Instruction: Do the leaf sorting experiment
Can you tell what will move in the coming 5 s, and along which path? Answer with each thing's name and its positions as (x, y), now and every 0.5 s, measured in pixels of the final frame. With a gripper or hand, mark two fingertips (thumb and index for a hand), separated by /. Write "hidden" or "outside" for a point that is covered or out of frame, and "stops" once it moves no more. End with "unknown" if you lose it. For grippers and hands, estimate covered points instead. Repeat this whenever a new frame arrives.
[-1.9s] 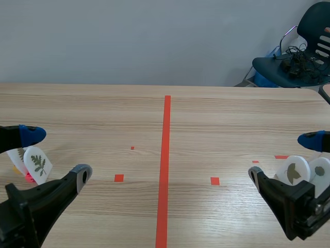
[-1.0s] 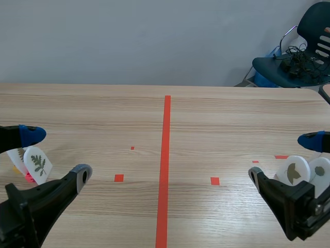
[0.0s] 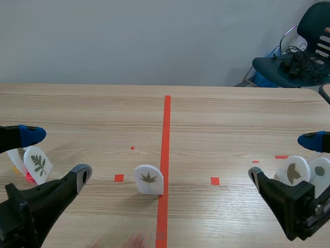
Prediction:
white card with maple leaf: (149, 180) (149, 180) (149, 180) (165, 167) (185, 150) (224, 146) (279, 167) (283, 178) (283, 179) stops
robot's right gripper: (252, 164)/(297, 137) (245, 166)/(288, 137) (177, 180)/(212, 155) (134, 190)/(155, 172) (144, 181)/(147, 178) (221, 145)/(224, 143) (273, 165)/(276, 164) (277, 172)/(290, 170) (270, 94)/(294, 85) (233, 165)/(268, 128) (232, 158)/(268, 122)

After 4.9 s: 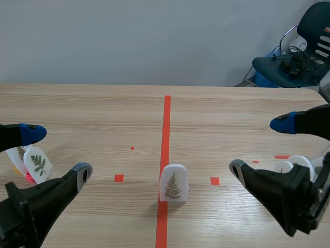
white card with broad fern leaf: (173, 183) (173, 183) (173, 183) (174, 186) (149, 174) (84, 155) (40, 161) (28, 165) stops
white card with ginkgo leaf: hidden hidden hidden hidden hidden hidden hidden hidden (127, 193) (142, 179) (142, 179)
white card with green lobed leaf and pink base: (38, 166) (38, 166) (38, 166) (38, 166) (38, 166) (38, 166) (25, 166) (7, 168) stops
white card with narrow fern leaf and yellow base: (20, 153) (20, 153) (20, 153) (20, 153) (20, 153) (20, 153) (13, 154) (3, 154) stops
human hand: outside outside outside outside outside outside outside outside (99, 202)/(158, 202) (113, 194)/(168, 199) outside
robot's left gripper: (51, 137)/(91, 169) (81, 161)/(114, 197) (141, 183)/(164, 220) (176, 190)/(184, 200) (176, 178)/(176, 179) (61, 163)/(62, 163) (47, 154)/(48, 154) (28, 163)/(47, 163) (58, 95)/(90, 122) (74, 140)/(102, 176) (74, 139)/(103, 174)

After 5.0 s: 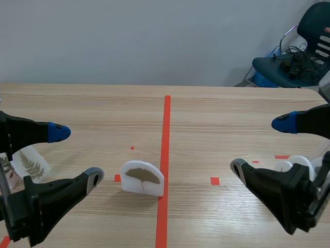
white card with maple leaf: (282, 181) (282, 181) (282, 181) (282, 181) (282, 181) (284, 181) (292, 182) (301, 183) stops
white card with ginkgo leaf: (142, 179) (142, 179) (142, 179) (177, 179) (221, 179) (258, 180) (268, 183) (278, 185) stops
large white card with grey branching leaf: hidden hidden hidden hidden hidden (103, 218) (139, 190) (174, 162) stops
white card with ivy-shaped leaf: (297, 175) (297, 175) (297, 175) hidden hidden hidden hidden (310, 173) stops
robot's left gripper: (74, 139)/(103, 174) (74, 138)/(103, 174) (74, 138)/(103, 174) (74, 138)/(103, 174) (74, 138)/(103, 174) (74, 138)/(103, 174) (74, 138)/(103, 174) (74, 137)/(103, 172) (74, 136)/(103, 172) (92, 171)/(116, 210) (145, 168)/(169, 199)
robot's right gripper: (233, 158)/(270, 122) (168, 189)/(201, 155) (122, 198)/(155, 169) (143, 178)/(145, 176) (222, 152)/(225, 150) (259, 182)/(262, 181) (266, 180)/(291, 176) (253, 114)/(284, 106) (243, 145)/(288, 117) (243, 142)/(288, 114) (243, 142)/(288, 114)

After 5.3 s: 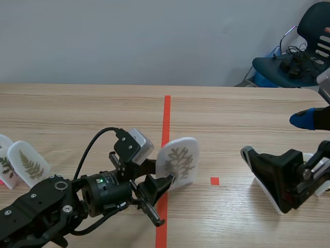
white card with broad fern leaf: (29, 164) (21, 162) (13, 160) (8, 160) (5, 162) stops
large white card with grey branching leaf: (177, 164) (120, 158) (63, 153) (44, 158) (51, 169) (58, 177) (62, 180) stops
small white card with leafy sprig: hidden hidden hidden hidden hidden (156, 163) (157, 163) (157, 163) (157, 163) (158, 163) (126, 153)
robot's left gripper: (171, 171)/(177, 177) (152, 144)/(152, 145) (51, 150)/(52, 150) (20, 157)/(21, 158) (23, 144)/(47, 152) (58, 95)/(88, 129) (58, 120)/(89, 152) (94, 150)/(121, 177) (143, 150)/(168, 178) (158, 160)/(161, 163) (150, 135)/(150, 136)

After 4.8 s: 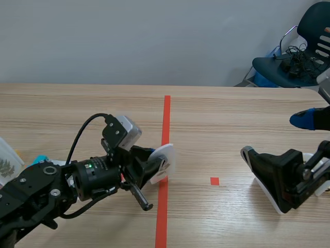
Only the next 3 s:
small white card with leafy sprig: (162, 164) (73, 138) (53, 162) (47, 168) (52, 169) stops
robot's left gripper: (165, 160)/(165, 160) (75, 131)/(75, 132) (53, 155)/(53, 155) (46, 160)/(49, 160) (25, 89)/(53, 99) (49, 130)/(82, 153) (52, 135)/(84, 157)
robot's right gripper: (243, 145)/(288, 117) (243, 145)/(288, 117) (243, 145)/(288, 117) (243, 145)/(288, 117) (243, 145)/(288, 117) (245, 135)/(291, 110) (245, 134)/(292, 108)

